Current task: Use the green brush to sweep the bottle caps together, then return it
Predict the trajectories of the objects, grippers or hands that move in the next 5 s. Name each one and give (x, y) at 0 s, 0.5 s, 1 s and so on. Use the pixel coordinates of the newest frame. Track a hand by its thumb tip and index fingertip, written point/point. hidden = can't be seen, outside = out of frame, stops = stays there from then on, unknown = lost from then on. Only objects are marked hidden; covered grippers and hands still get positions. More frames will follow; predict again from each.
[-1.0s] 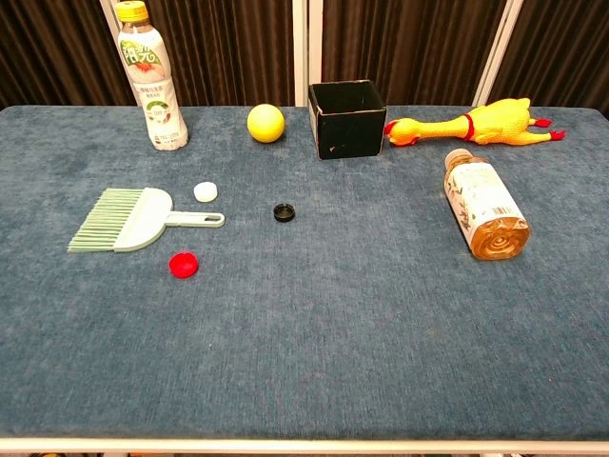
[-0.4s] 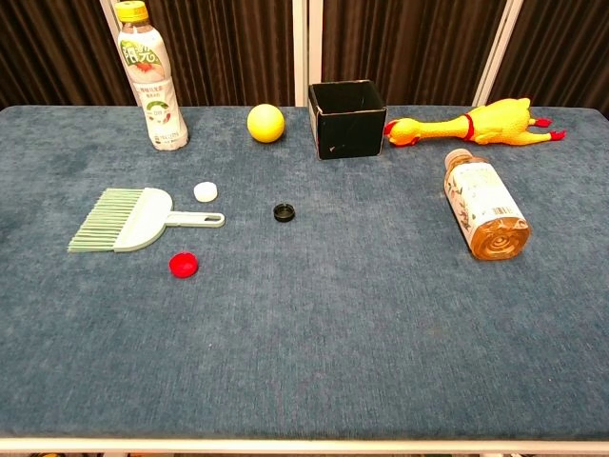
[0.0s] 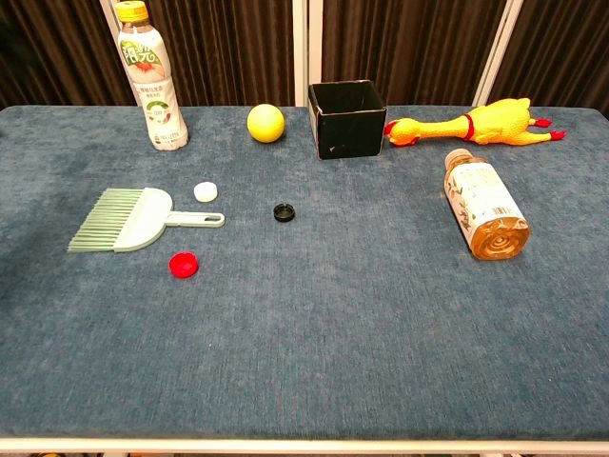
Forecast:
green hand brush: (139, 220) (139, 220) (139, 220) (139, 220) (139, 220) (140, 220) (143, 173) (153, 150) (224, 163) (266, 164) (230, 163)
white bottle cap: (206, 191) (206, 191) (206, 191) (206, 191) (206, 191) (206, 191) (206, 191) (206, 191) (226, 194) (259, 203) (269, 207)
five-fingered robot hand: outside (141, 182)/(167, 140) (164, 221)/(189, 184) (184, 228)/(204, 199) (182, 231)/(200, 208) (182, 224)/(198, 205) (177, 158)/(187, 137) (181, 126)/(187, 105) (252, 139)/(258, 118) (293, 141)/(301, 120) (257, 137)/(264, 114)

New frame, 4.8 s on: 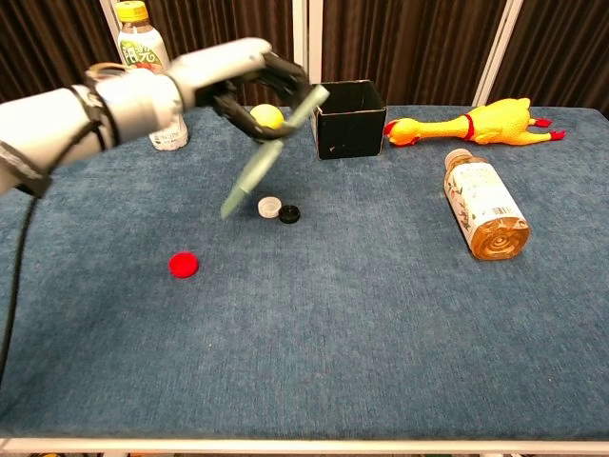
green hand brush: (267, 153) (174, 177) (130, 212) (166, 239) (216, 215) (264, 189) (272, 172) (184, 151) (147, 209) (145, 228) (145, 228)
red bottle cap: (184, 265) (184, 265) (184, 265) (184, 264) hidden hidden (268, 219) stops
five-fingered robot hand: (293, 130)/(303, 108) (203, 146)/(207, 122) (162, 173)/(162, 149) (202, 199)/(200, 174) (251, 180)/(249, 157) (299, 156)/(296, 133) (307, 141)/(304, 117) (226, 137)/(233, 112) (186, 204)/(204, 185) (149, 210)/(191, 133) outside

